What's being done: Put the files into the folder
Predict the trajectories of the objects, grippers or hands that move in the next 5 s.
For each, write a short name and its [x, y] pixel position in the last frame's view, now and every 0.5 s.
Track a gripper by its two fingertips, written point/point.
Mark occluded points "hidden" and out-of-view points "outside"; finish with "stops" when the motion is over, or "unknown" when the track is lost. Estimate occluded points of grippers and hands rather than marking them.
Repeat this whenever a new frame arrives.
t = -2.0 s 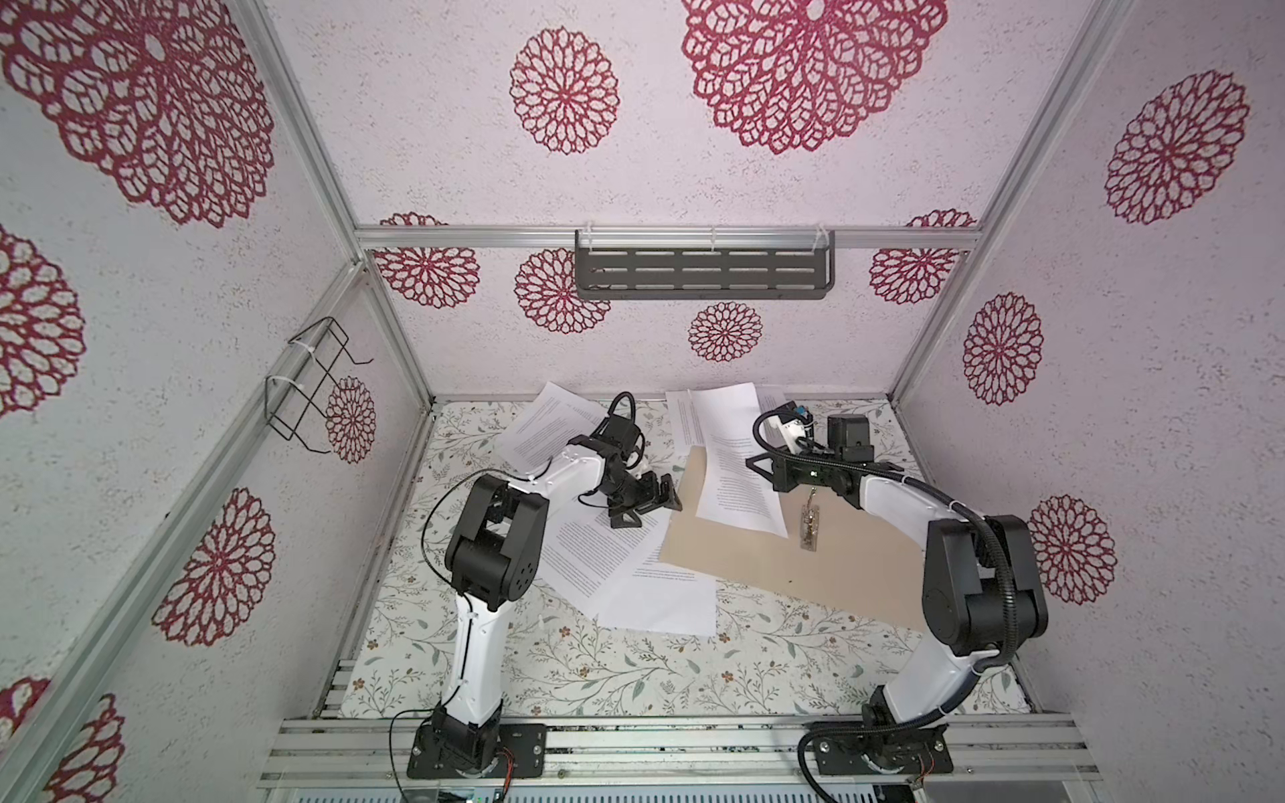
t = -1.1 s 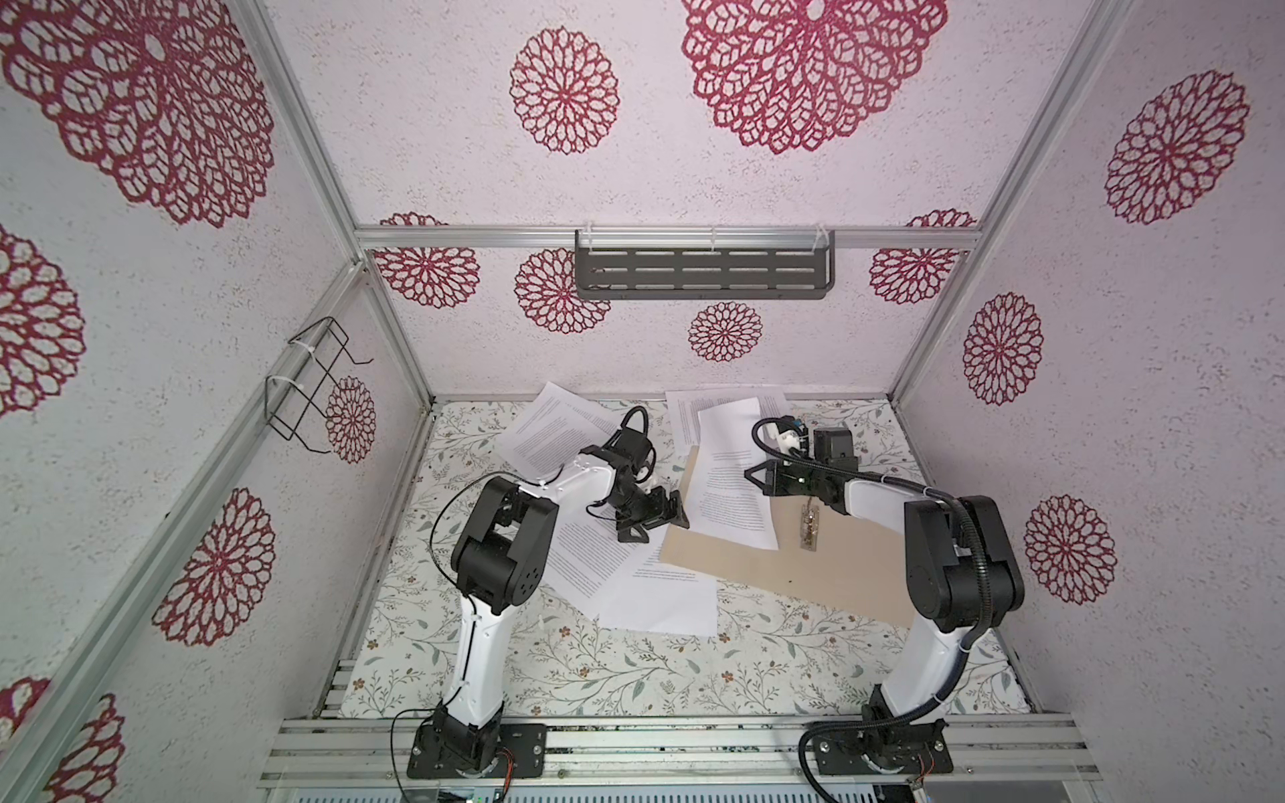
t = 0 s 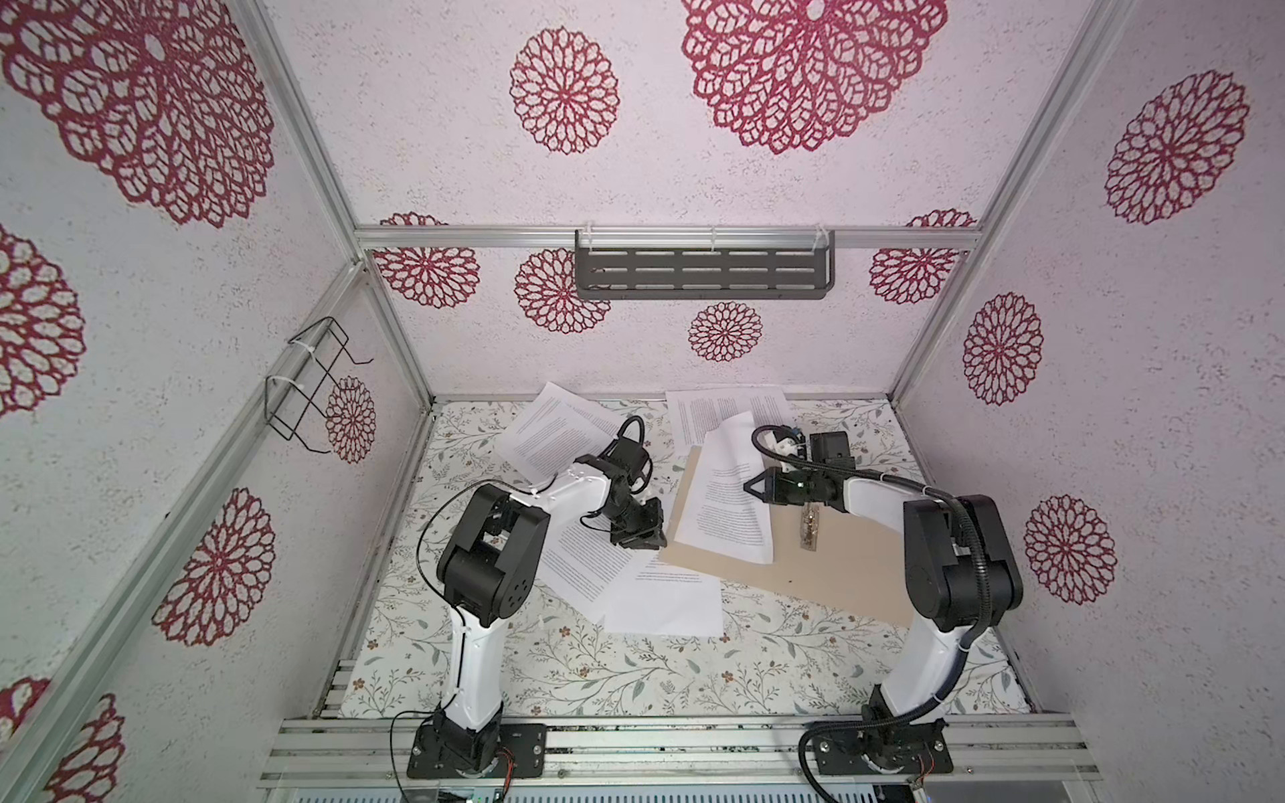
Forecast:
printed white sheet: [727, 492] [725, 494] [721, 512] [725, 514] [726, 514] [727, 514] [727, 515] [723, 515] stops
right gripper: [743, 484]/[745, 490] [741, 486]/[743, 492] [745, 506]/[747, 512] [747, 508]/[749, 514] [752, 526]/[754, 532] [755, 540]/[757, 546] [756, 546]/[758, 552] [752, 547]/[754, 553] [745, 547]/[749, 553] [740, 548]/[745, 555] [734, 538]/[746, 556]

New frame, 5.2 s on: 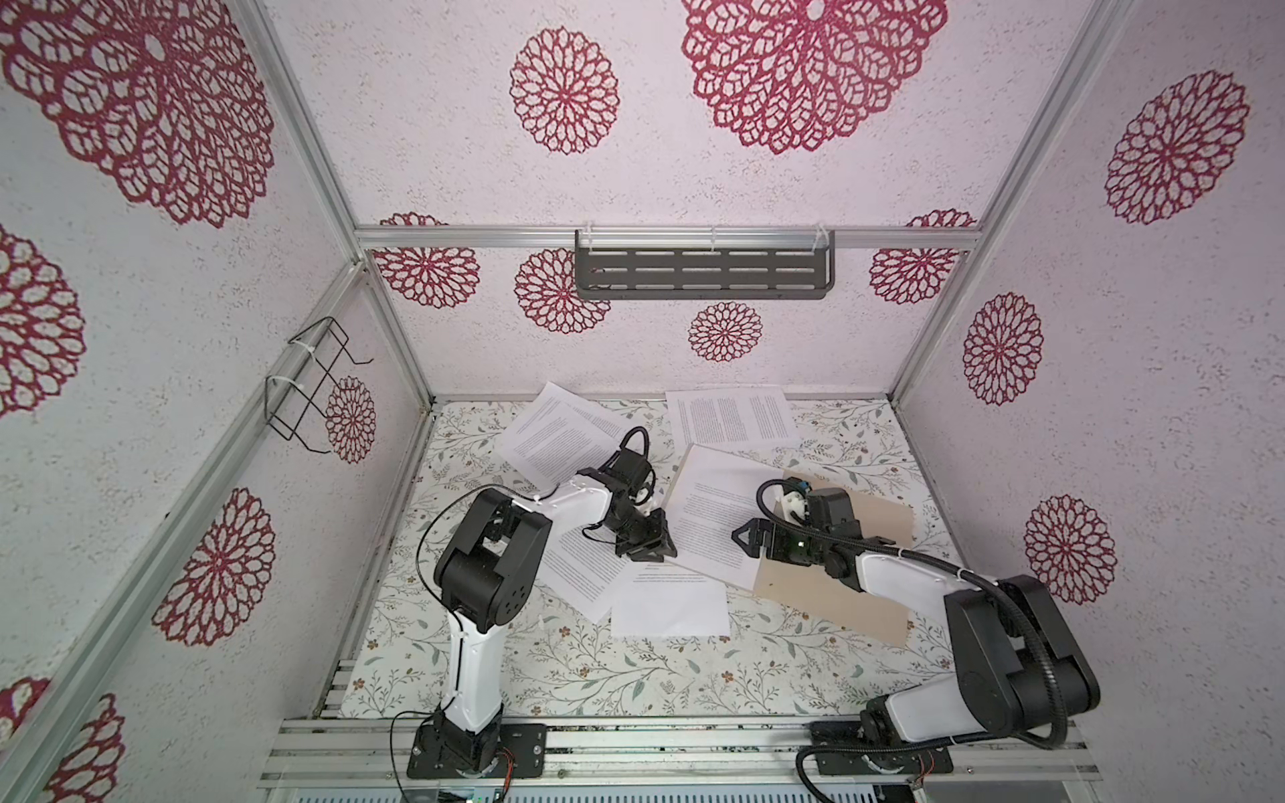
brown folder with metal clip: [787, 542] [787, 542] [787, 542] [794, 543] [811, 546] [825, 548] stops
printed white sheet: [717, 516] [717, 516] [717, 516] [724, 518] [742, 525] [757, 530] stops
printed white sheet: [572, 456] [572, 456] [572, 456] [572, 456] [572, 456] [573, 456] [575, 456] [580, 457] [585, 448] [590, 432] [597, 428]
left gripper: [677, 552]/[661, 562] [682, 510]/[655, 524] [669, 505]/[638, 524] [647, 508]/[614, 530] [603, 507]/[569, 536] [568, 501]/[533, 536] [567, 476]/[540, 514] [567, 462]/[546, 502] [569, 449]/[552, 489] [570, 432]/[558, 472] [575, 437]/[567, 462]
right gripper: [731, 532]/[749, 556] [747, 501]/[763, 528] [747, 493]/[761, 515] [746, 509]/[760, 527] [760, 510]/[772, 531] [769, 510]/[780, 533] [757, 500]/[775, 526] [752, 496]/[772, 524] stops

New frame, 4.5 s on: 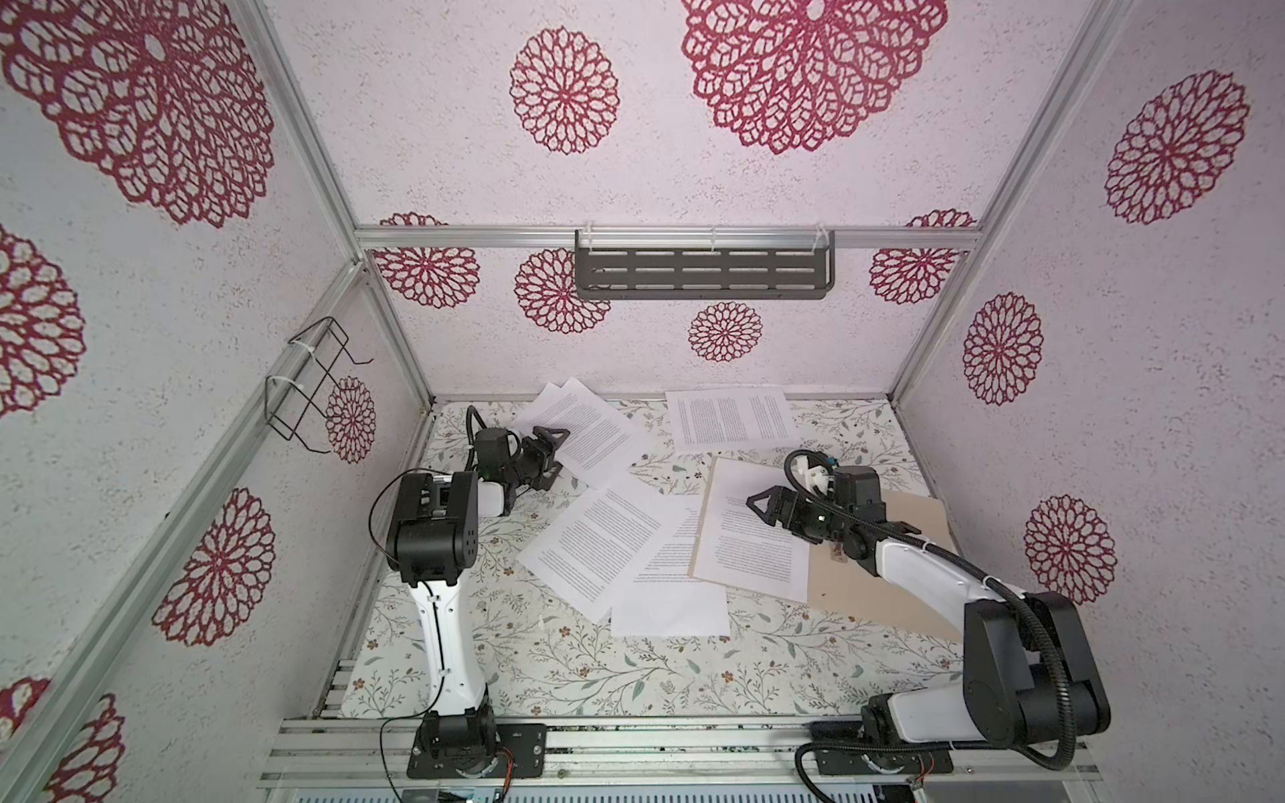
printed white sheet: [590, 432] [597, 428] [598, 426] [672, 455] [764, 492] [851, 528] [821, 539] [797, 534] stops
left gripper: [570, 432]/[558, 472] [575, 437]/[567, 462] [575, 439]/[567, 453] [654, 459]/[647, 470] [754, 484]/[748, 493] [833, 508]/[829, 516] [781, 520]/[775, 526] [755, 522]/[749, 528] stops
right gripper: [747, 498]/[769, 524] [747, 503]/[771, 529] [765, 493]/[785, 522] [807, 487]/[819, 515] [854, 484]/[856, 509] [896, 484]/[887, 506] [879, 513]/[875, 534] [849, 536]/[857, 558] [832, 544]/[846, 565] [827, 544]/[839, 560] [827, 554]/[833, 560]

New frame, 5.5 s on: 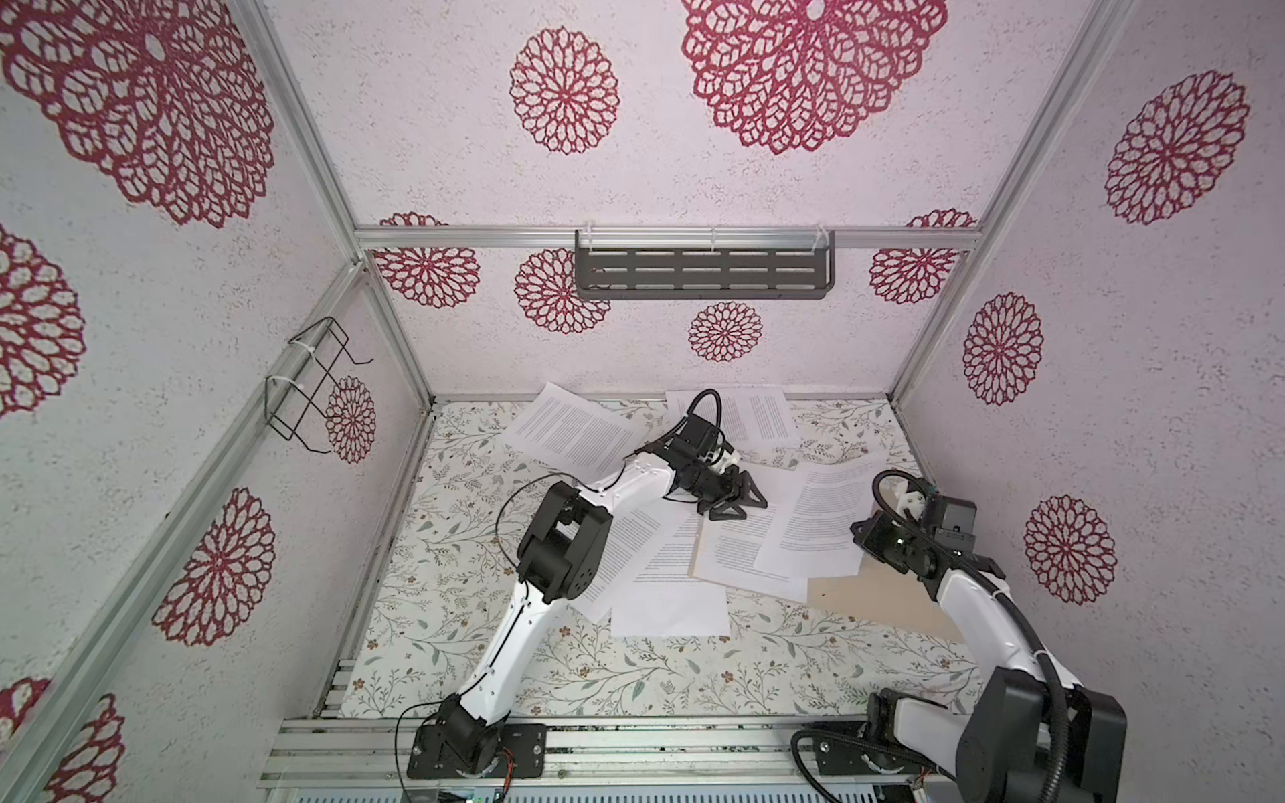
printed white sheet: [821, 518] [841, 524] [861, 512] [891, 542] stops
left gripper: [767, 504]/[745, 518] [711, 458]/[703, 464] [669, 466]/[663, 474] [665, 464]/[659, 472] [663, 461]/[657, 469] [660, 457]/[654, 465] [657, 454]/[651, 462] [654, 449]/[648, 457] [651, 444]/[645, 452] stops
right gripper: [851, 526]/[853, 534] [871, 544]/[873, 552] [891, 530]/[891, 540] [918, 548]/[916, 558] [916, 551]/[914, 561] [914, 557]/[912, 566] stops

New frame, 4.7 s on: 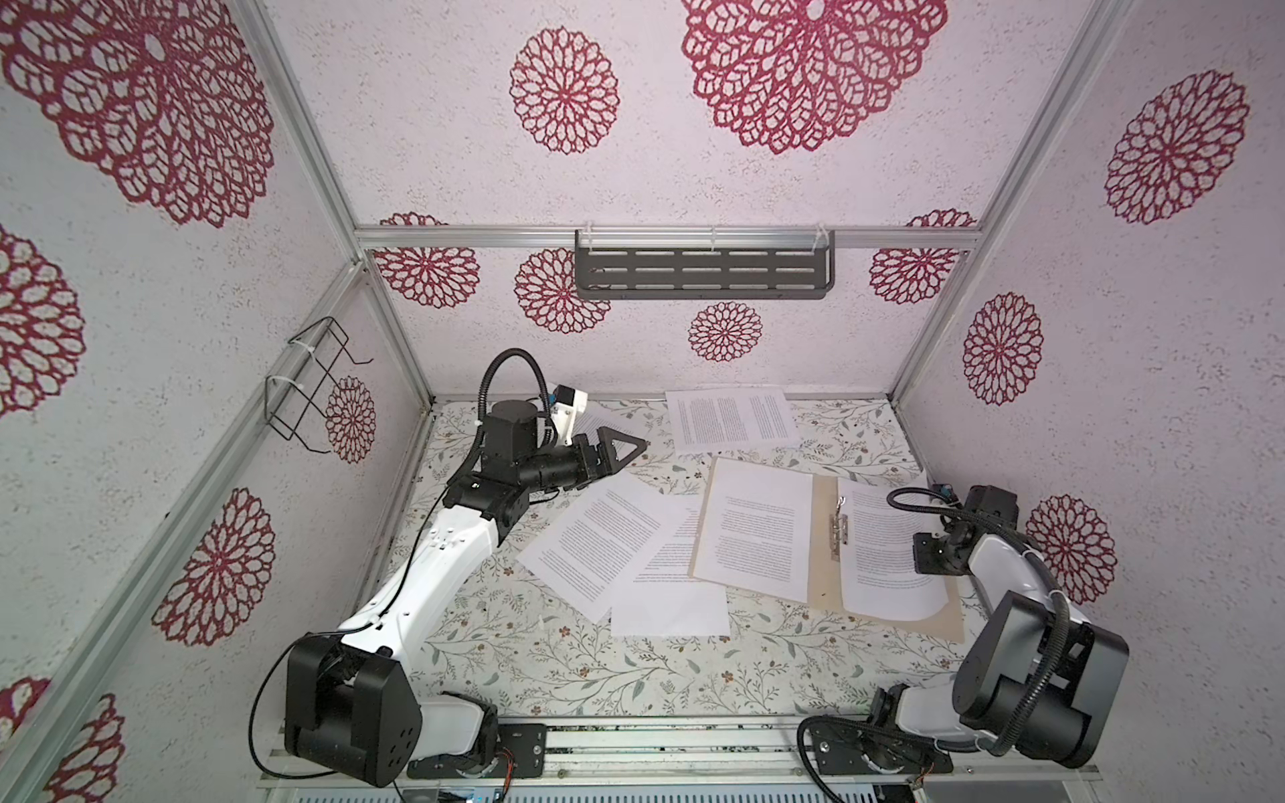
left gripper: [649, 442]/[642, 450] [646, 439]/[640, 447] [645, 438]/[639, 446] [644, 438]/[639, 446] [642, 438]/[638, 446] [642, 438]/[636, 446] [640, 437]/[634, 446] [612, 451]/[599, 463] [565, 487]/[534, 510] [550, 518]/[511, 551] [556, 548]/[518, 578]
right gripper: [916, 562]/[916, 572] [914, 566]/[914, 576] [914, 568]/[914, 578] [914, 567]/[914, 577] [914, 566]/[914, 576] [907, 556]/[909, 576] [908, 529]/[907, 563] [913, 491]/[907, 518] [837, 483]/[838, 503] [725, 514]/[738, 536] [671, 518]/[685, 536]

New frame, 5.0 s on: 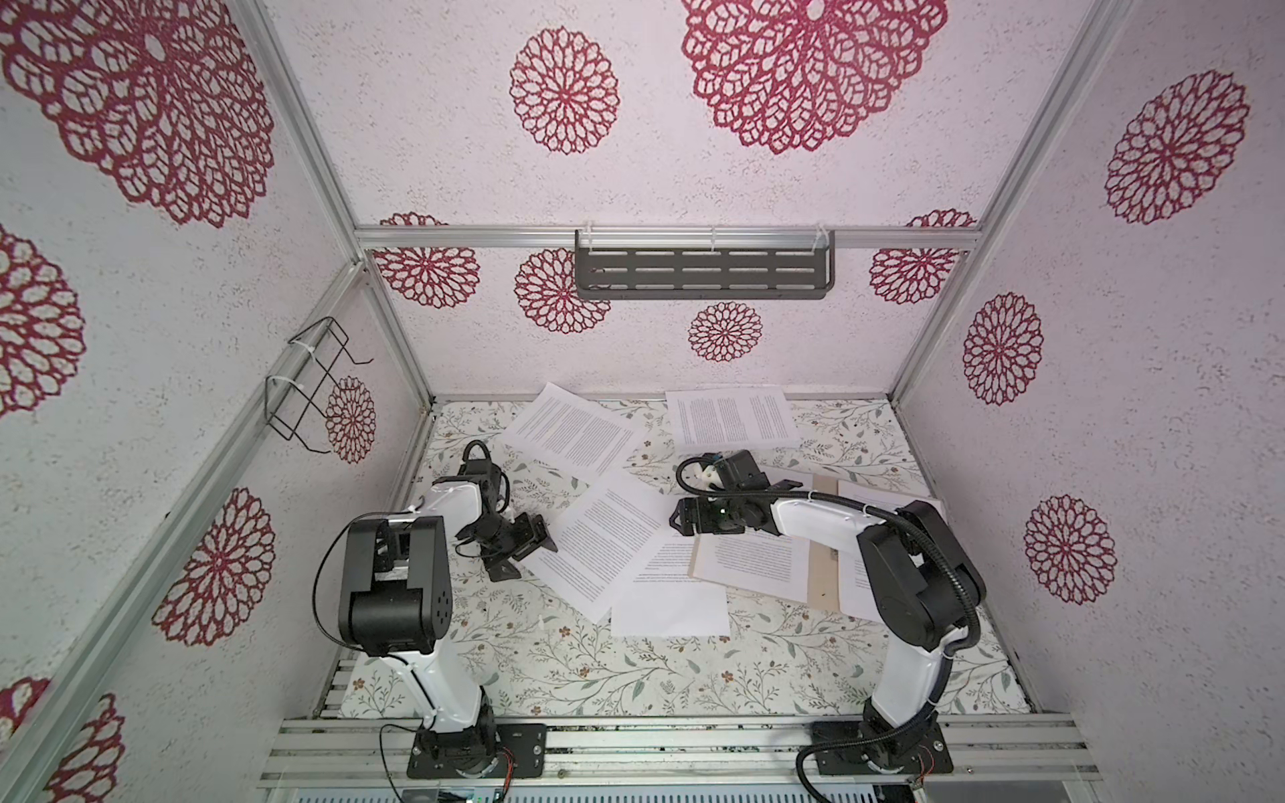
printed white sheet: [602, 542] [602, 542] [601, 543] [598, 542] [596, 542] [599, 545] [604, 545] [607, 544] [609, 544] [613, 533] [662, 490]
printed white sheet: [669, 566] [669, 566] [668, 566] [659, 573] [650, 582] stops
left gripper: [556, 548]/[518, 578] [563, 529]/[526, 561] [573, 526]/[538, 556] [571, 532]/[537, 563] [570, 533]/[538, 566] [571, 532]/[541, 566] [573, 533]/[545, 569] [574, 534]/[546, 570] [574, 535]/[546, 571] [574, 516]/[545, 552] [581, 455]/[554, 483]
right gripper: [671, 518]/[685, 536] [662, 517]/[675, 533] [653, 511]/[665, 527] [631, 511]/[647, 526] [610, 518]/[629, 533] [606, 525]/[623, 542] [611, 533]/[624, 551] [620, 538]/[628, 555] [627, 543]/[632, 558] [632, 537]/[635, 547] [684, 486]/[686, 498]

